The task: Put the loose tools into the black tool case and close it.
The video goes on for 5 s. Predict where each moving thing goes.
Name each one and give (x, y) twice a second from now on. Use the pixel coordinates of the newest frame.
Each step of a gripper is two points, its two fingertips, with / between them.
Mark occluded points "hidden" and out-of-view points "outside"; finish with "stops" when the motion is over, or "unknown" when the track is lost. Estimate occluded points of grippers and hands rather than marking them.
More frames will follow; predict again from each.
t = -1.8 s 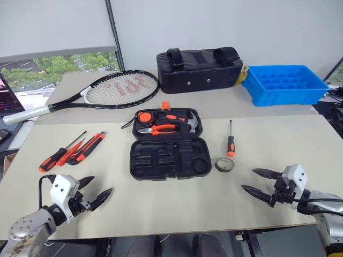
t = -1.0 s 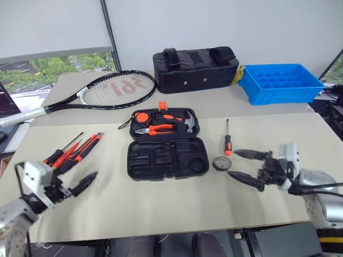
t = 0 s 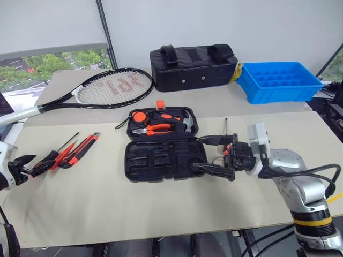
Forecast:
black and orange screwdriver: (52, 156) (48, 155) (43, 144) (92, 129) (147, 139) (151, 142) (155, 145) (156, 146) (157, 146) stops
red voltage tester pen: (63, 156) (62, 156) (62, 156) (63, 155) (62, 155) hidden hidden hidden (68, 154) (71, 155) (73, 156)
orange and black utility knife: (79, 150) (79, 151) (80, 150) (81, 150) (80, 150) hidden hidden hidden (86, 149) (87, 150) (89, 151)
left gripper: (36, 155)/(55, 162) (36, 161)/(47, 164) (34, 155)/(41, 156) (78, 136)/(82, 142) (132, 137)/(133, 145) (139, 140)/(139, 149) (145, 144)/(146, 153) (152, 141)/(153, 148) (159, 139)/(160, 142) (160, 141)/(160, 145) (160, 143)/(161, 147)
right gripper: (197, 140)/(192, 165) (197, 140)/(193, 166) (199, 139)/(194, 165) (211, 137)/(205, 161) (224, 138)/(217, 160) (228, 139)/(220, 162) (232, 140)/(223, 163) (232, 141)/(222, 163) stops

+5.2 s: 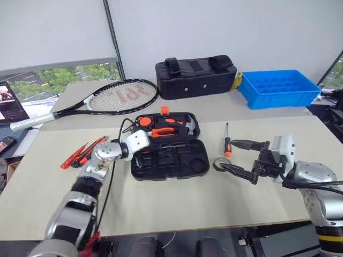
black and orange screwdriver: (159, 148) (160, 148) (159, 147) (158, 147) (156, 147) (154, 147) (155, 147) (151, 148) stops
black and orange screwdriver: (227, 141) (231, 142) (230, 142) (229, 141) (226, 133) (215, 116) (171, 142) (174, 151) stops
red voltage tester pen: (73, 156) (70, 155) (70, 155) hidden (64, 158) (61, 160) hidden hidden hidden hidden hidden
orange and black utility knife: (89, 152) (87, 150) (87, 150) hidden (81, 152) (79, 154) (81, 153) (76, 154) stops
black tool case: (169, 146) (170, 146) (170, 146) (168, 145) (166, 145) (164, 145) (165, 145) (161, 145) stops
left gripper: (161, 143)/(161, 148) (163, 143)/(163, 147) (162, 145)/(163, 148) (154, 131)/(159, 139) (144, 134)/(148, 161) (133, 138)/(139, 164) (117, 148)/(123, 174) (119, 151)/(126, 180) (118, 154)/(125, 183) (118, 156)/(124, 184) (99, 143)/(113, 163)
right gripper: (229, 142)/(220, 164) (227, 141)/(218, 164) (229, 145)/(217, 164) (237, 142)/(220, 149) (233, 140)/(226, 142) (225, 121)/(220, 126) (184, 137)/(184, 148) (182, 133)/(182, 152) (178, 129)/(175, 148) (171, 143)/(170, 149) (167, 134)/(166, 140)

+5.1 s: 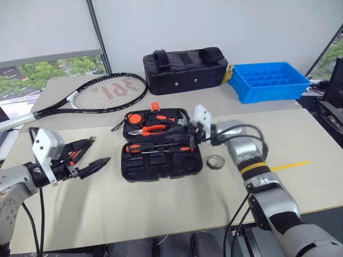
red voltage tester pen: hidden (61, 159) (60, 158) (58, 157) (61, 137) (120, 136) (148, 154) (149, 156) stops
orange and black utility knife: (75, 155) (78, 154) (77, 153) (77, 153) (78, 152) (79, 152) hidden hidden (82, 151) stops
left gripper: (94, 139)/(110, 158) (40, 148)/(63, 154) (47, 150)/(66, 156) (54, 152)/(63, 156) (63, 133)/(68, 136) (121, 133)/(124, 139) (146, 152)/(148, 158) (148, 153)/(149, 161) (149, 152)/(150, 160) (153, 149)/(154, 155) (157, 145)/(158, 150)
right gripper: (167, 132)/(166, 137) (173, 125)/(171, 147) (174, 123)/(172, 146) (177, 121)/(172, 143) (180, 122)/(176, 145) (198, 129)/(193, 152) (209, 134)/(203, 157) (212, 136)/(205, 159) (212, 137)/(205, 160) stops

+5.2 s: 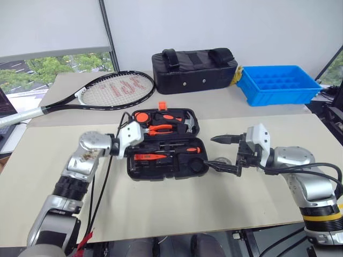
orange and black utility knife: (83, 150) (82, 151) (80, 152) (80, 151) (85, 150) (108, 116) (151, 142) (161, 156) (161, 163) (161, 167) (161, 168)
left gripper: (159, 144)/(160, 148) (154, 152)/(154, 156) (117, 135)/(128, 143) (83, 138)/(102, 145) (81, 149)/(94, 152) (102, 118)/(114, 123) (150, 143)/(155, 151) (159, 156)/(162, 164) (158, 162)/(161, 171) (166, 145)/(167, 160) (170, 150)/(169, 160)
right gripper: (210, 139)/(203, 162) (210, 139)/(203, 161) (205, 133)/(198, 156) (201, 129)/(195, 153) (202, 129)/(196, 153) (204, 130)/(198, 153) (209, 130)/(202, 153) (211, 134)/(204, 157) (213, 139)/(205, 161) stops

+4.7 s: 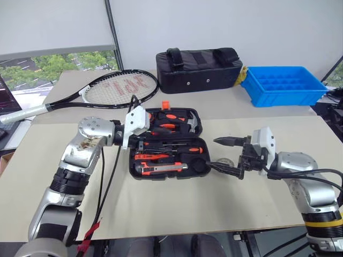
black tape roll: (225, 165) (225, 165) (223, 164) (223, 164) (223, 164) (224, 164) (224, 160) (199, 160) (199, 164) stops
left gripper: (172, 132)/(171, 151) (168, 162)/(168, 165) (169, 161)/(168, 164) (169, 156)/(168, 162) (164, 145)/(165, 159) (156, 147)/(155, 173) (150, 149)/(147, 180) (151, 149)/(150, 181) (150, 149)/(149, 181) (149, 149)/(148, 180) (148, 148)/(147, 178)
right gripper: (213, 140)/(206, 163) (212, 140)/(205, 163) (213, 141)/(206, 163) (216, 142)/(209, 164) (222, 147)/(215, 166) (223, 157)/(218, 167) (222, 160)/(219, 164) (198, 158)/(195, 166) (194, 153)/(194, 173) (189, 158)/(189, 166) (189, 160)/(189, 163)

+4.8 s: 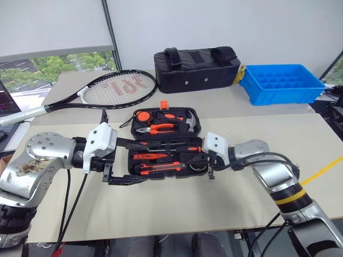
black and orange screwdriver: (157, 145) (156, 145) (155, 145) (154, 146) (151, 146) (147, 146) (147, 146) (147, 147) (146, 147) (145, 146) (144, 144)
black and orange screwdriver: (178, 149) (176, 149) (175, 149) (174, 149) (172, 150) (169, 150) (169, 150) (168, 150) (168, 150) (167, 150) (165, 148)
red voltage tester pen: (152, 156) (150, 156) (150, 156) (148, 157) (145, 158) (143, 158) (143, 158) (142, 159) (141, 160) (141, 159) (139, 156)
orange and black utility knife: (160, 168) (159, 168) (158, 168) (157, 169) (154, 170) (151, 170) (151, 170) (150, 171) (150, 171) (149, 170) (147, 168)
black tape roll: (198, 164) (197, 164) (196, 163) (195, 164) (193, 164) (190, 164) (190, 164) (189, 164) (189, 164) (187, 164) (185, 162)
black tool case: (167, 143) (166, 143) (165, 143) (164, 143) (161, 144) (158, 144) (158, 144) (157, 144) (157, 144) (156, 144) (154, 138)
left gripper: (149, 148)/(148, 179) (146, 147)/(146, 177) (143, 141)/(146, 168) (131, 120)/(131, 128) (126, 116)/(125, 120) (131, 119)/(130, 123) (132, 120)/(131, 124) (126, 120)/(125, 123) (122, 125)/(122, 129) (123, 126)/(123, 130) (120, 122)/(120, 125)
right gripper: (188, 161)/(188, 163) (190, 160)/(190, 163) (192, 154)/(192, 157) (195, 127)/(197, 130) (195, 123)/(196, 126) (191, 118)/(193, 122) (185, 124)/(186, 127) (187, 123)/(188, 126) (187, 123)/(188, 126) (187, 123)/(188, 126) (186, 120)/(187, 123)

